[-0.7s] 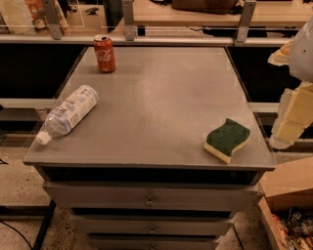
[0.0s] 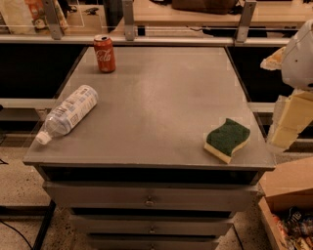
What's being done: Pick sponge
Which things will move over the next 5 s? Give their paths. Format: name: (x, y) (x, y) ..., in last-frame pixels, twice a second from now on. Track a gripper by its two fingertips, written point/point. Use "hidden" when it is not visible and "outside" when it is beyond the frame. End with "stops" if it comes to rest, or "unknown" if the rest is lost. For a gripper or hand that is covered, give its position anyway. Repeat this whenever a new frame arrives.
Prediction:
green and yellow sponge: (227, 140) (227, 140) (227, 140) (227, 140) (227, 140) (227, 140) (227, 140) (227, 141) (226, 143) (223, 139) (220, 132)
robot gripper: (261, 66)/(273, 151) (247, 74)/(264, 153) (233, 83)/(256, 154) (229, 92)/(255, 160) (226, 100)/(255, 167) (223, 107)/(254, 173) (222, 107)/(253, 173) (220, 111)/(248, 168) (219, 123)/(235, 156) (216, 120)/(231, 151) (215, 113)/(227, 144)

